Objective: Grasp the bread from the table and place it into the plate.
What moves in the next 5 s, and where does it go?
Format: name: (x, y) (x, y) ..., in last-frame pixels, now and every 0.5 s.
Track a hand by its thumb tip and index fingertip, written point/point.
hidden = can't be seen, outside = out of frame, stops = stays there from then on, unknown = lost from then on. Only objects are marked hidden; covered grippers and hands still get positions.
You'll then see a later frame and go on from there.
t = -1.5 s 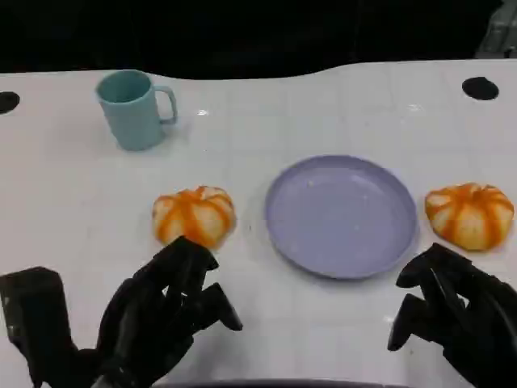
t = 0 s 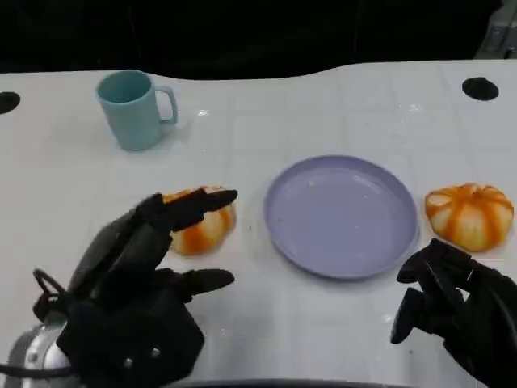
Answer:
orange striped bread roll: (194, 219) (194, 219) (194, 219) (194, 219) (195, 219) (205, 206) (232, 174) (258, 141) (291, 169) (324, 196) (346, 233)
left black robot hand: (231, 278)/(234, 195) (192, 261)/(228, 166) (190, 254)/(222, 187) (190, 249)/(217, 191) (191, 245)/(212, 196) (201, 231)/(219, 186) (224, 201)/(244, 155) (246, 171)/(268, 123) (279, 192)/(304, 145) (312, 214)/(340, 166) (345, 226)/(361, 171)
right black robot hand: (394, 340)/(400, 280) (393, 339)/(399, 276) (392, 341)/(399, 279) (392, 343)/(400, 280) (393, 345)/(400, 281) (394, 346)/(401, 281) (394, 346)/(402, 282) (395, 347)/(403, 282) (393, 347)/(401, 283) (391, 348)/(398, 283) (389, 349)/(396, 285)

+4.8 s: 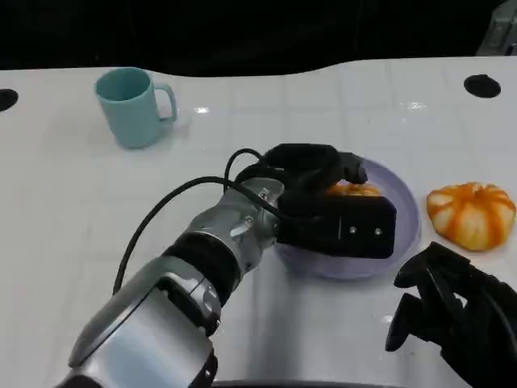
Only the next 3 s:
orange striped bread roll: (344, 212) (351, 235) stops
left black robot hand: (332, 227)/(362, 179) (355, 218)/(364, 163) (332, 188)/(336, 134) (289, 220)/(276, 161) (253, 295)/(228, 233) (242, 327)/(216, 265) (239, 330)/(212, 267)

